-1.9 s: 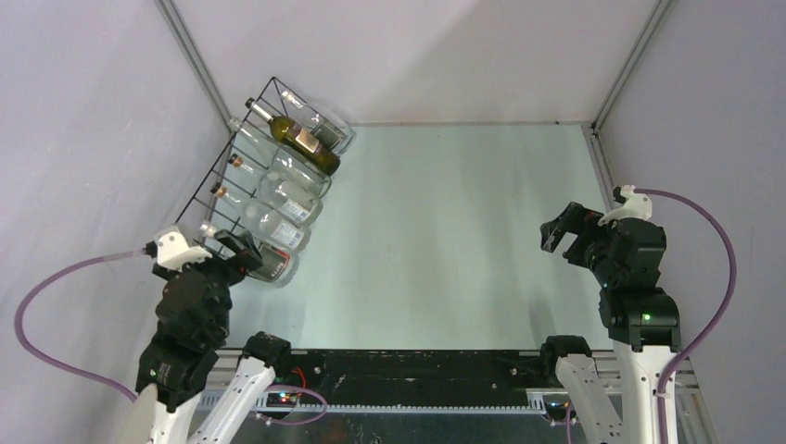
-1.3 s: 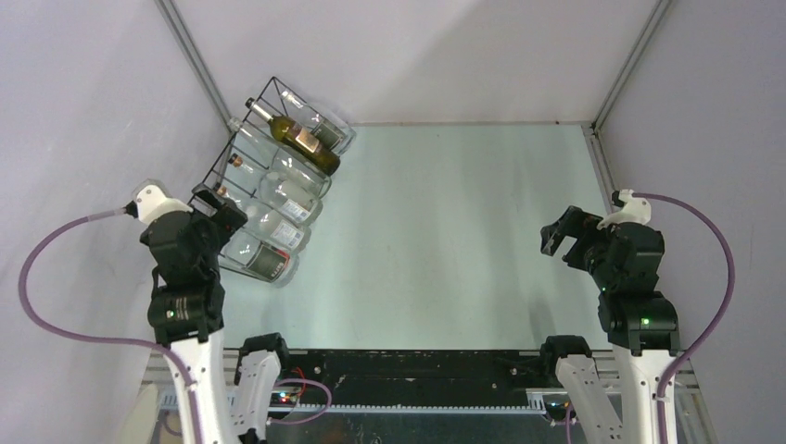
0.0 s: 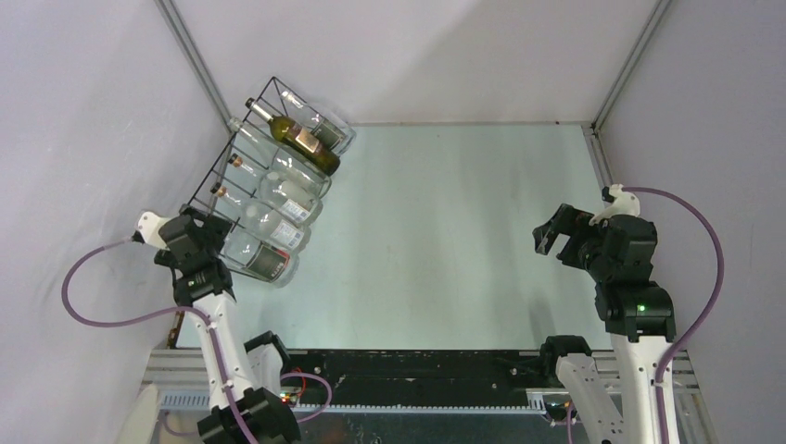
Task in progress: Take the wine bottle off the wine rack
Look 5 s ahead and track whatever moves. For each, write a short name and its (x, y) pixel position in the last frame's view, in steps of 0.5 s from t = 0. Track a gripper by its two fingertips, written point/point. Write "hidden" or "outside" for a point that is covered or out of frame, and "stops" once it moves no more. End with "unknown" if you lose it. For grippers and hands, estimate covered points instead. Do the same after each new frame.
clear bottle with dark label: (255, 255) (255, 255) (255, 255) (256, 256) (260, 260) (274, 276) (288, 276) (320, 270) (382, 255) (415, 257) (419, 258)
robot's left gripper: (199, 249)/(215, 219) (207, 240)/(218, 219) (215, 233)/(221, 221) (215, 237)/(221, 226) (220, 247)/(228, 236) (240, 259)/(249, 249) (252, 257)/(261, 248) (298, 244)/(310, 240) (382, 214)/(395, 215) (421, 227)/(433, 233) (418, 225)/(435, 231)
robot's right gripper: (536, 230)/(574, 240) (534, 230)/(571, 241) (533, 230)/(570, 241) (533, 230)/(569, 241) (531, 232)/(567, 244) (532, 233)/(568, 245) (531, 235)/(566, 248) (532, 236)/(567, 249) (533, 242)/(568, 254) stops

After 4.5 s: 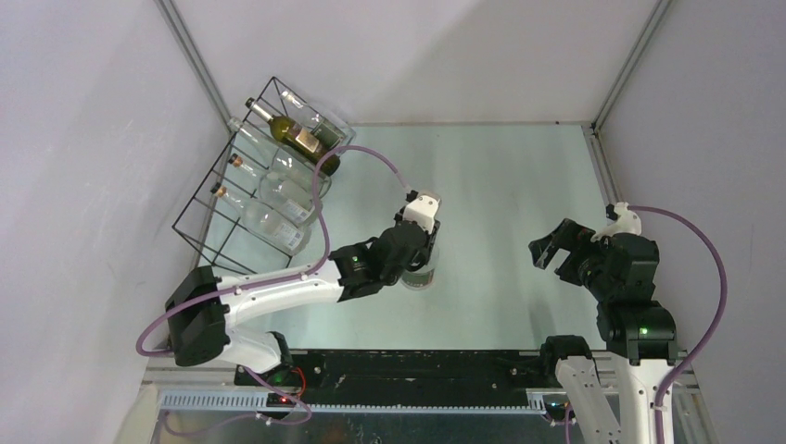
clear bottle with dark label: (419, 258) (419, 258) (419, 258) (418, 258) (417, 258) (416, 257) (414, 256) (416, 250) (435, 226) (455, 199) (464, 181)
robot's left gripper: (421, 227)/(434, 233) (417, 222)/(437, 229) (406, 203)/(445, 214) (318, 208)/(356, 209) (264, 245)/(302, 246) (274, 250)/(313, 256) (274, 250)/(313, 257) (275, 250)/(314, 257) (277, 250)/(316, 257) (278, 250)/(317, 253) (267, 254)/(306, 253)
robot's right gripper: (532, 243)/(567, 256) (530, 245)/(565, 257) (514, 243)/(546, 251) (451, 253)/(483, 243) (404, 242)/(436, 227) (395, 240)/(419, 229) (403, 234)/(416, 228) (406, 226)/(419, 221) (438, 197)/(451, 195) (454, 170)/(466, 167) (466, 146)/(477, 144)

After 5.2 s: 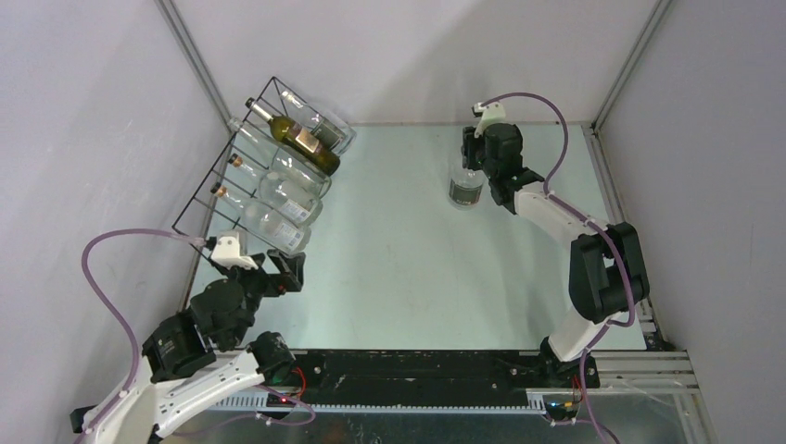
robot's left gripper: (264, 254)/(302, 252) (263, 255)/(300, 253) (255, 245)/(295, 240) (227, 226)/(267, 209) (213, 213)/(247, 190) (217, 199)/(241, 176) (225, 193)/(246, 173) (231, 186)/(253, 166) (228, 191)/(251, 169) (220, 208)/(244, 182) (227, 210)/(247, 187)
robot's right gripper: (464, 147)/(475, 145) (457, 147)/(481, 142) (474, 120)/(511, 116) (458, 202)/(493, 196) (474, 248)/(507, 246) (479, 257)/(512, 255) (490, 262)/(522, 262) stops

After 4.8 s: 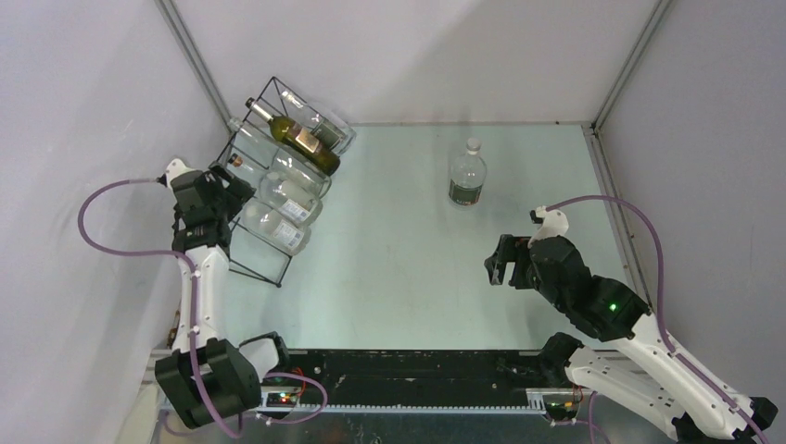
clear bottle with black cap: (267, 222) (267, 222) (267, 222) (267, 222) (269, 224) (275, 228) (288, 236) (313, 244) (363, 254) (410, 262) (416, 262)
robot's left gripper: (224, 209)/(246, 184) (226, 207)/(244, 186) (220, 199)/(235, 182) (226, 195)/(233, 186) (228, 200)/(235, 192) (243, 202)/(253, 196) (255, 207)/(265, 202) (288, 209)/(298, 206) (359, 222)/(371, 223) (411, 226)/(422, 230) (421, 227)/(434, 232)
robot's right gripper: (487, 261)/(520, 260) (489, 261)/(522, 261) (489, 261)/(522, 261) (490, 262)/(523, 261) (490, 263)/(522, 262) (490, 264)/(521, 265) (497, 265)/(529, 266) (499, 267)/(531, 268) stops

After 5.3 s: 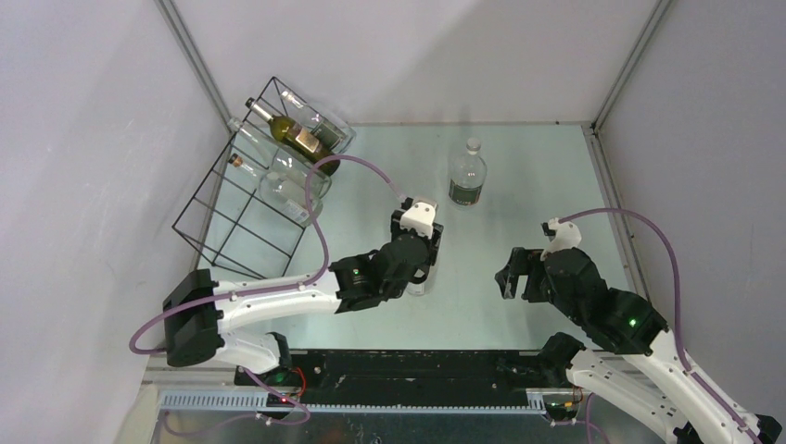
clear bottle with black cap: (419, 262) (419, 262) (419, 262) (419, 262) (419, 262) (419, 262) (418, 262) (446, 255) (482, 239) (504, 212) (502, 194)
robot's left gripper: (416, 225)/(437, 232) (408, 213)/(441, 222) (385, 193)/(428, 204) (269, 184)/(313, 180) (240, 241)/(283, 238) (237, 251)/(278, 249) (237, 251)/(279, 248) (245, 247)/(286, 246) stops
robot's right gripper: (498, 275)/(531, 274) (499, 275)/(533, 273) (498, 271)/(532, 268) (452, 257)/(482, 240) (416, 243)/(444, 227) (407, 241)/(427, 230) (411, 236)/(421, 231) (418, 235)/(429, 229) (486, 211)/(498, 208) (512, 182)/(524, 183) (510, 156)/(522, 157)

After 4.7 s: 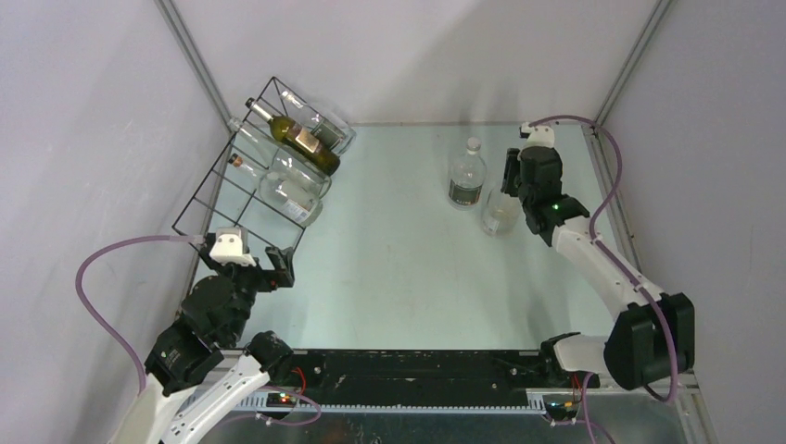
clear bottle with black cap: (502, 204) (501, 187) stops
robot's left gripper: (249, 247)/(290, 247) (249, 247)/(290, 247) (248, 247)/(290, 247) (248, 247)/(290, 247) (248, 247)/(289, 247) (262, 234)/(304, 230) (236, 210)/(271, 191) (227, 181)/(254, 156) (238, 173)/(262, 148) (238, 168)/(259, 146) (243, 172)/(260, 154)
robot's right gripper: (510, 171)/(522, 172) (509, 151)/(521, 152) (506, 150)/(518, 151) (502, 133)/(524, 135) (533, 118)/(561, 121) (519, 194)/(549, 198) (526, 229)/(560, 241) (519, 233)/(554, 245) (518, 238)/(553, 250) stops

